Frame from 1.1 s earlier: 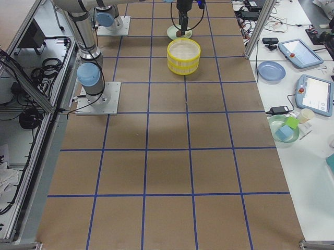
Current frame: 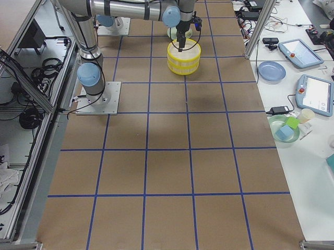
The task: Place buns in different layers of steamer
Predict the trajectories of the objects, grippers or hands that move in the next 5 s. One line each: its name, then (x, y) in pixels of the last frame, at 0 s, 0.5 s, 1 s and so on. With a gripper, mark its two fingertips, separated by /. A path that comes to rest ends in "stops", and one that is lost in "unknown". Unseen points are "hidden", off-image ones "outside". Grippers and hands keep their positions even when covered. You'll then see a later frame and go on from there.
yellow upper steamer layer: (184, 53) (184, 53) (184, 55) (185, 59) (187, 63) (186, 74) (185, 83) (185, 83) (185, 83) (185, 80) (186, 68)
left gripper: (181, 52)/(181, 48) (186, 62)/(186, 59) (188, 68)/(188, 65) (189, 71)/(189, 69) (190, 74)/(190, 72) (190, 86)/(190, 84) (190, 95)/(190, 93) (190, 96)/(190, 94) (190, 96)/(190, 94) (191, 92)/(191, 90) (191, 80)/(191, 78)
right gripper: outside (190, 31)/(190, 29) (190, 32)/(190, 29) (190, 33)/(190, 30) (190, 34)/(190, 31) (190, 33)/(190, 30) (188, 35)/(188, 33) (186, 45)/(186, 42) (186, 45)/(186, 42) (188, 35)/(188, 33) (187, 28)/(187, 26)

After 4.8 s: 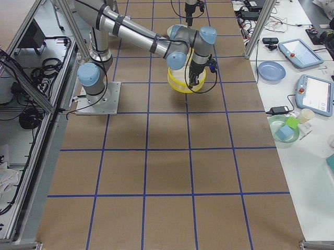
yellow upper steamer layer: (186, 76) (186, 58) (185, 52) stops
brown bun: hidden hidden hidden hidden hidden hidden hidden hidden (185, 50) (189, 54) (192, 56)
left gripper: (192, 87)/(192, 85) (190, 69)/(190, 67) (187, 63)/(187, 61) (186, 63)/(186, 61) (186, 64)/(186, 62) (185, 65)/(185, 63) (188, 59)/(188, 56) (183, 44)/(183, 41) (180, 34)/(180, 31) stops
right gripper: (189, 28)/(189, 25) (184, 29)/(184, 27) (183, 33)/(183, 31) (183, 31)/(183, 28) (182, 26)/(182, 24) (182, 21)/(182, 19) (182, 26)/(182, 24) (183, 38)/(183, 35) (183, 45)/(183, 42) outside outside

